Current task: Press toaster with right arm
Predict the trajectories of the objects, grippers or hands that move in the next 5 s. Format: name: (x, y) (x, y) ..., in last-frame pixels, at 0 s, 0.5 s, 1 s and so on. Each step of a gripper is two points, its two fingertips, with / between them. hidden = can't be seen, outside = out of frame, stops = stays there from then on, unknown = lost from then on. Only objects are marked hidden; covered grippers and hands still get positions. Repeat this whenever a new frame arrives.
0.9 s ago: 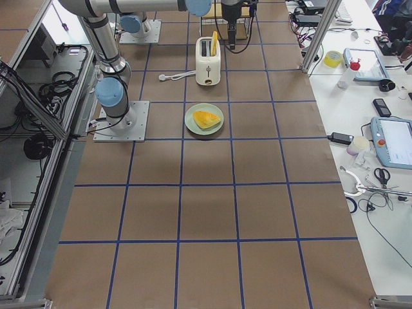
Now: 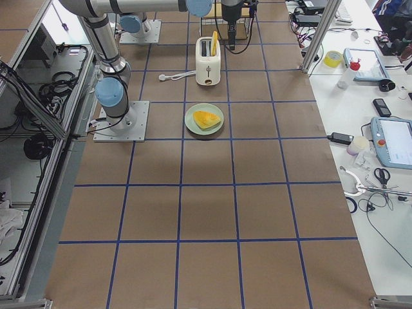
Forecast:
black robot gripper: (232, 50)/(232, 48) (225, 48)/(226, 47) (217, 58)/(219, 58) (211, 71)/(214, 71) (210, 75)/(212, 75) (209, 79)/(212, 79) (209, 83)/(212, 83) (211, 80)/(214, 80) (215, 75)/(217, 75) (218, 69)/(220, 69) (222, 62)/(223, 61)

